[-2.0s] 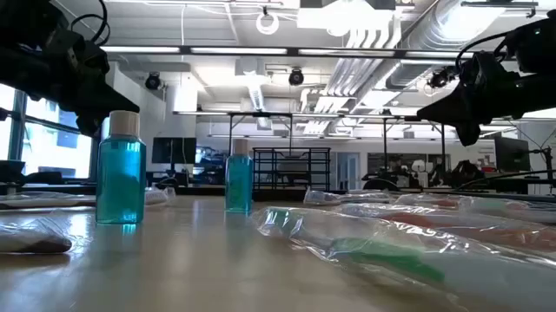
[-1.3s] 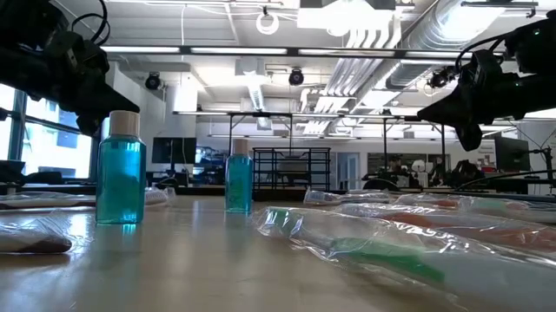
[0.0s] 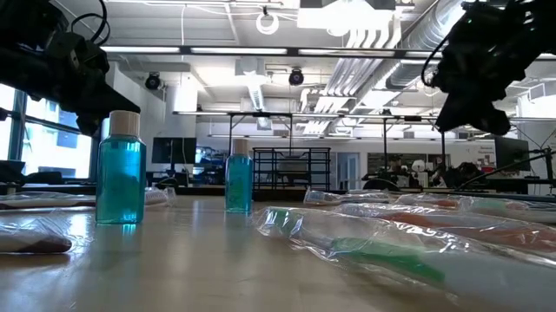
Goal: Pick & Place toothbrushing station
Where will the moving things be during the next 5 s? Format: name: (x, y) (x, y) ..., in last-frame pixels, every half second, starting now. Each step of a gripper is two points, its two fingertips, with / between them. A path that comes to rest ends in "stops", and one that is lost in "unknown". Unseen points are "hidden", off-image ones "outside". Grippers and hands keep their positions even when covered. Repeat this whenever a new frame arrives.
pink wrapped toothbrush: (461, 203) (461, 203) (461, 203) (461, 203) (461, 203) (480, 177) (393, 94) (331, 65) (313, 78) (311, 92) (310, 103)
robot's right gripper: (436, 126)/(438, 131) (419, 159)/(427, 167) (417, 191)/(427, 194) (419, 212)/(429, 211) (425, 212)/(425, 212) (437, 179)/(437, 179) (354, 50)/(354, 50) (311, 34)/(311, 35) (307, 51)/(308, 52) (300, 70)/(300, 70) (301, 74)/(301, 74)

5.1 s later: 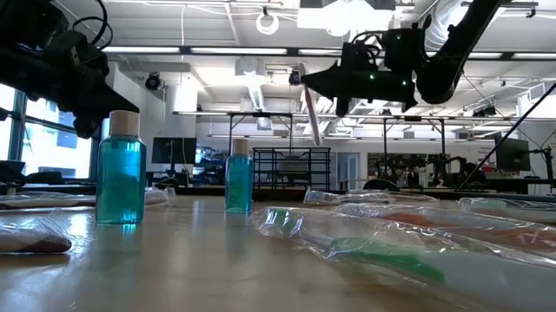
pink wrapped toothbrush: (310, 104) (318, 114) (312, 139) (313, 143) (313, 148) stops
robot's left gripper: (138, 118)/(138, 118) (138, 123)/(138, 123) (136, 138)/(136, 138) (136, 138)/(136, 138) (136, 138)/(136, 138) (136, 138)/(136, 138) (136, 138)/(136, 138) (155, 98)/(155, 98) (163, 18)/(162, 13) outside outside
robot's right gripper: (302, 78)/(302, 79) (308, 88)/(308, 88) (303, 112)/(303, 112) (301, 120)/(301, 120) (301, 126)/(301, 128) (301, 114)/(301, 121) (303, 97)/(303, 111) (323, 70)/(325, 83) (359, 28)/(358, 48) outside/(365, 22) outside

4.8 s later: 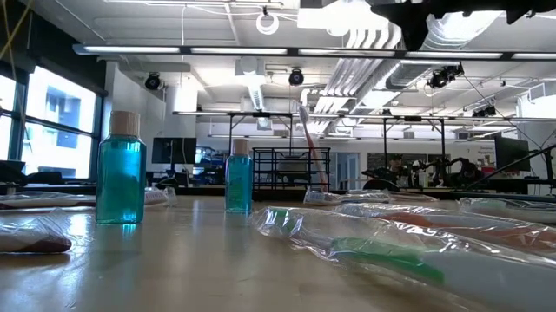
robot's left gripper: outside outside outside (236, 42)/(221, 22) (238, 91)/(223, 79) (249, 107)/(232, 100) (244, 126)/(235, 120) (244, 136)/(234, 129) (246, 146)/(240, 142) (245, 151)/(238, 147) (244, 151)/(238, 147)
robot's right gripper: outside/(371, 8) outside outside outside outside/(389, 9) outside/(390, 14) outside/(390, 15) outside/(390, 15) outside/(391, 15) outside/(392, 20) outside/(393, 23)

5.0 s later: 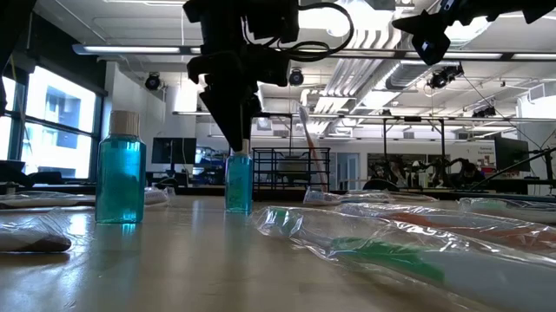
blue mouthwash bottle: (239, 177) (239, 177) (239, 177) (239, 177) (239, 177) (234, 159) (250, 111) (269, 94) (279, 105) (287, 116) (291, 127)
robot's left gripper: (244, 151)/(238, 147) (245, 153)/(238, 149) (245, 157)/(238, 154) (244, 161)/(237, 157) (244, 160)/(241, 158) (231, 155)/(228, 153) (259, 86)/(256, 84) (263, 80)/(261, 79) (281, 89)/(280, 88) (286, 108)/(285, 107) (286, 122)/(285, 121)
robot's right gripper: outside/(393, 23) outside/(393, 24) outside/(393, 24) outside/(392, 26) outside/(392, 27) outside/(392, 27) outside/(392, 27) outside/(392, 28) (400, 8)/(391, 38) (398, 13)/(391, 42) (399, 15)/(392, 44)

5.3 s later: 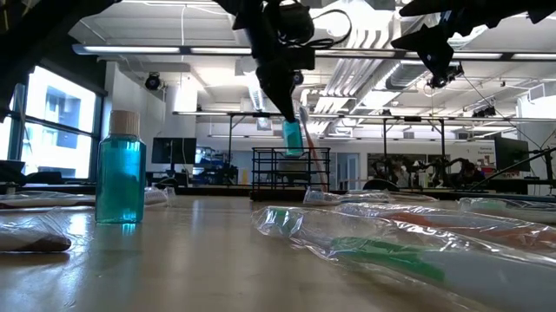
blue mouthwash bottle: (292, 133) (284, 148) (284, 157) (285, 165) (285, 172) stops
robot's left gripper: (290, 120)/(290, 120) (284, 136)/(284, 135) (286, 144)/(286, 144) (284, 155)/(284, 154) (285, 158)/(284, 158) (286, 158)/(286, 158) (288, 148)/(288, 147) (288, 143)/(288, 142) (284, 128)/(286, 127) (273, 102)/(275, 99) (267, 40)/(270, 31)
robot's right gripper: (399, 15)/(392, 44) (399, 16)/(391, 44) (397, 23)/(391, 49) (397, 24)/(391, 50) (396, 26)/(391, 52) (396, 27)/(391, 52) (396, 27)/(391, 52) (395, 28)/(391, 53) (395, 28)/(391, 53) (394, 31)/(391, 55) (428, 7)/(416, 45)

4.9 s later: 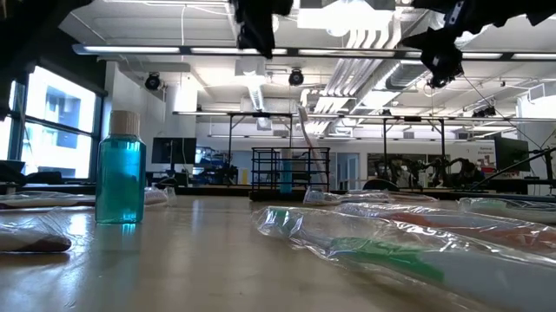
green wrapped toothbrush: (518, 210) (518, 210) (518, 210) (518, 210) (518, 210) (518, 210) (518, 210) (513, 191) (508, 173) (493, 137) (441, 38)
robot's left gripper: (269, 56)/(271, 47) outside outside outside outside outside outside outside outside outside outside
robot's right gripper: (414, 7)/(403, 42) (491, 19)/(474, 64) (530, 52)/(513, 90) (540, 145)/(537, 165) (546, 176)/(538, 190) (514, 216)/(509, 220) (501, 232)/(501, 228) (506, 231)/(506, 231) (491, 204)/(491, 204) (450, 142)/(450, 142) (385, 6)/(385, 6)

